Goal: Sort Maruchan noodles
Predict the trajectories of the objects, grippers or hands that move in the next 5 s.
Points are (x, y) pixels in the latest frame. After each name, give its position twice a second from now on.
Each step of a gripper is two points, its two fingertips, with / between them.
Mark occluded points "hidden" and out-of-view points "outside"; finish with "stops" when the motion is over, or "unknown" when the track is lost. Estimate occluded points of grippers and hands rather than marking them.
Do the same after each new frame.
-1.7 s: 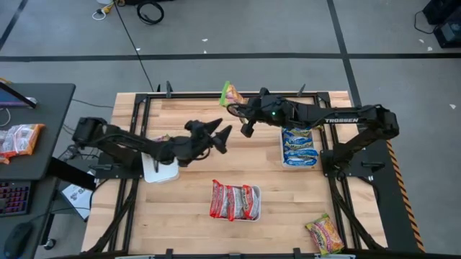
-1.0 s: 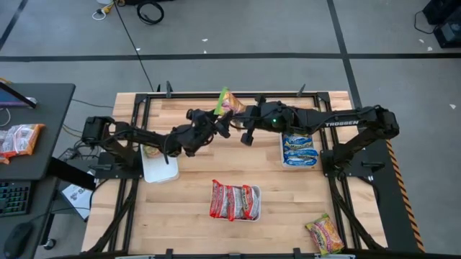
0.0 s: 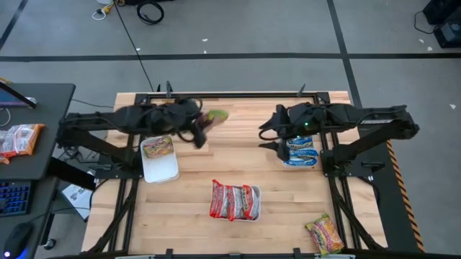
pink and green Maruchan noodle packet: (212, 120) (169, 145) (161, 151) (163, 154) (159, 161) (156, 169) (153, 174) (151, 176) (151, 177) (151, 180) (151, 186)
pink and green Maruchan noodle packet: (158, 147) hidden hidden (158, 149) (159, 151) (161, 153) (161, 156) (159, 161) (158, 163) (156, 167) (155, 175)
white plastic tray: (160, 160) (160, 160) (161, 161) (161, 163) (160, 164) (158, 166) (157, 166) (156, 167) (156, 167) (155, 168) (155, 173)
robot's left gripper: (209, 114)/(213, 121) (166, 153)/(168, 160) (167, 157)/(170, 164) (175, 174)/(176, 181) (168, 182)/(168, 189) (160, 175)/(159, 183) (164, 169)/(165, 182) (164, 160)/(164, 172) (163, 162)/(162, 174) (157, 171)/(157, 171) (151, 178)/(151, 178)
robot's right gripper: (258, 146)/(258, 129) (257, 139)/(259, 123) (262, 150)/(264, 135) (263, 149)/(265, 134) (261, 136)/(267, 124) (260, 140)/(265, 128) (260, 141)/(265, 128) (266, 147)/(271, 134) (268, 148)/(272, 135) (266, 146)/(269, 133) (261, 145)/(264, 131)

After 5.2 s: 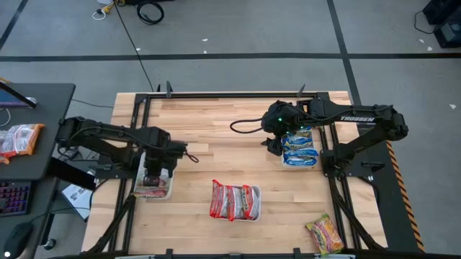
pink and green Maruchan noodle packet: (308, 118) (308, 118) (308, 118) (308, 118) (308, 118) (307, 117) (278, 117) hidden hidden hidden (240, 111)
robot's left gripper: (153, 180)/(153, 180) (155, 182)/(155, 182) (154, 177)/(154, 181) (163, 162)/(164, 168) (178, 140)/(180, 146) (178, 143)/(180, 149) (180, 140)/(182, 146) (174, 135)/(177, 140) (178, 129)/(180, 135) (185, 117)/(188, 123) (182, 107)/(187, 112)
robot's right gripper: (261, 145)/(264, 131) (269, 139)/(272, 124) (276, 131)/(279, 116) (290, 115)/(297, 103) (292, 110)/(303, 105) (295, 116)/(305, 112) (258, 108)/(266, 107) (264, 127)/(268, 117) (270, 133)/(271, 124) (258, 128)/(258, 127) (241, 91)/(241, 91)

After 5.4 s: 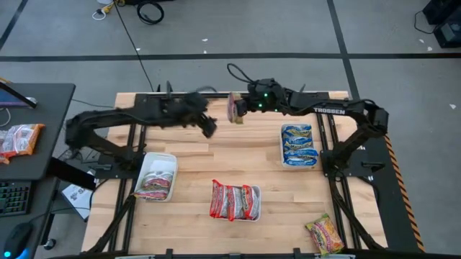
pink and green Maruchan noodle packet: (152, 191) (152, 191) (152, 191) (152, 191) (152, 191) (152, 191) (152, 191) (152, 191) (152, 191) (152, 189) (155, 182)
pink and green Maruchan noodle packet: (235, 108) (233, 113) (234, 116) (233, 119) (231, 122) (226, 122) (191, 137) (163, 158) (156, 169) (157, 167) (160, 162)
white plastic tray: (156, 177) (156, 177) (156, 177) (156, 177) (156, 177) (156, 177) (156, 177) (156, 177) (156, 177) (156, 174) (160, 168)
robot's left gripper: (207, 110)/(217, 119) (222, 118)/(233, 125) (224, 122)/(235, 124) (225, 117)/(236, 122) (225, 118)/(235, 125) (226, 121)/(231, 125) (192, 130)/(195, 137) (157, 153)/(155, 161) (159, 161)/(155, 167) (165, 157)/(163, 164) (166, 154)/(164, 162)
robot's right gripper: (235, 101)/(235, 101) (233, 108)/(233, 108) (232, 113)/(232, 113) (231, 116)/(231, 116) (228, 120)/(228, 120) (226, 122)/(227, 122) (240, 105)/(243, 102) (253, 104)/(257, 101) (252, 106)/(256, 103) (252, 106)/(256, 103) (251, 113)/(255, 109)

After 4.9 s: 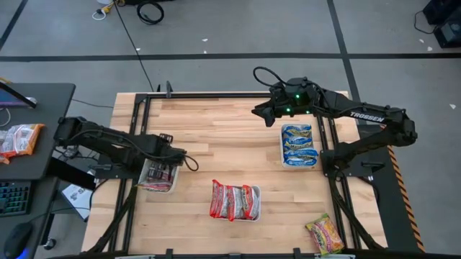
pink and green Maruchan noodle packet: (155, 183) (157, 177) (157, 175) (157, 175) (158, 175) (165, 179) (177, 185) (178, 185) (174, 186) (166, 184) (166, 184)
pink and green Maruchan noodle packet: (159, 176) (161, 170) (162, 168) (162, 168) (162, 168) (167, 172) (175, 178) (176, 177) (174, 178) (166, 176) (166, 176)
pink and green Maruchan noodle packet: (160, 163) (162, 158) (163, 155) (164, 154) (165, 153) (165, 159) (169, 168) (170, 168) (168, 168) (161, 161) (161, 161)
white plastic tray: (159, 169) (161, 163) (161, 161) (161, 161) (161, 161) (165, 166) (172, 174) (173, 173) (171, 173) (164, 171) (164, 171)
robot's left gripper: (166, 154)/(164, 161) (165, 141)/(163, 153) (160, 129)/(161, 142) (161, 153)/(161, 166) (161, 159)/(164, 171) (164, 173)/(164, 173) (171, 175)/(171, 175) (172, 175)/(172, 175) (169, 173)/(169, 175) (160, 173)/(160, 179) (171, 165)/(171, 172)
robot's right gripper: (251, 111)/(255, 108) (252, 116)/(255, 113) (252, 117)/(255, 114) (252, 119)/(255, 115) (255, 126)/(258, 122) (256, 127)/(259, 122) (256, 127)/(259, 122) (257, 140)/(260, 135) (257, 136)/(261, 131) (257, 136)/(260, 131) (261, 153)/(263, 146)

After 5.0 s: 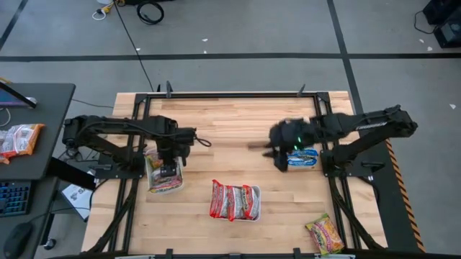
pink and green Maruchan noodle packet: (325, 235) (325, 235) (325, 235) (325, 235) hidden (325, 235) (325, 235) (325, 234) (326, 233) (327, 231) (304, 214)
robot's left gripper: (171, 165)/(171, 172) (176, 169)/(178, 176) (171, 180)/(172, 188) (168, 186)/(167, 194) (176, 188)/(175, 197) (177, 191)/(177, 200) (182, 194)/(182, 203) (187, 194)/(187, 203) (191, 196)/(191, 205) (194, 196)/(195, 204) (187, 181)/(189, 190)
robot's right gripper: (261, 153)/(263, 146) (294, 191)/(291, 183) (302, 229)/(302, 222) (325, 253)/(327, 245) outside/(314, 256) outside/(316, 251) outside/(312, 251) (321, 243)/(310, 236) (323, 239)/(313, 233) (320, 235)/(317, 233) (304, 224)/(304, 224)

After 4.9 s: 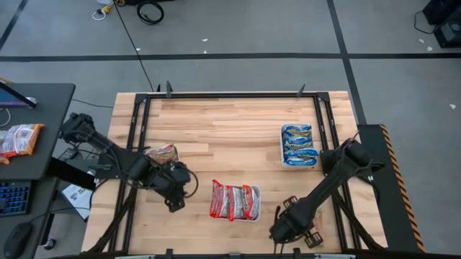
pink and green Maruchan noodle packet: hidden (166, 175) (166, 175) (166, 175) (166, 175) (166, 175) (166, 175) (166, 175) (169, 175) (176, 174) (174, 176)
pink and green Maruchan noodle packet: (162, 157) (162, 157) (162, 157) (162, 157) (162, 157) (162, 157) (162, 157) (162, 159) (166, 160) (174, 161) (174, 163)
pink and green Maruchan noodle packet: (308, 222) (288, 183) (267, 160) (251, 153) (245, 153) (238, 154) (180, 151) (162, 153) (166, 153) (175, 153) (175, 154)
white plastic tray: (164, 171) (164, 171) (164, 171) (164, 171) (164, 171) (164, 171) (164, 171) (164, 171) (167, 171) (174, 169) (173, 170)
robot's left gripper: (185, 185)/(187, 194) (206, 158)/(209, 166) (235, 150)/(238, 158) (246, 143)/(252, 158) (248, 145)/(254, 159) (246, 153)/(247, 160) (179, 147)/(179, 154) (161, 155)/(162, 162) (177, 157)/(179, 164) (181, 157)/(184, 163) (180, 159)/(182, 167)
robot's right gripper: (308, 228)/(308, 227) (289, 192)/(289, 191) (273, 149)/(273, 149) (261, 146)/(261, 146) (248, 159)/(248, 159) (246, 153)/(246, 151) (261, 138)/(262, 134) (257, 149)/(259, 146) stops

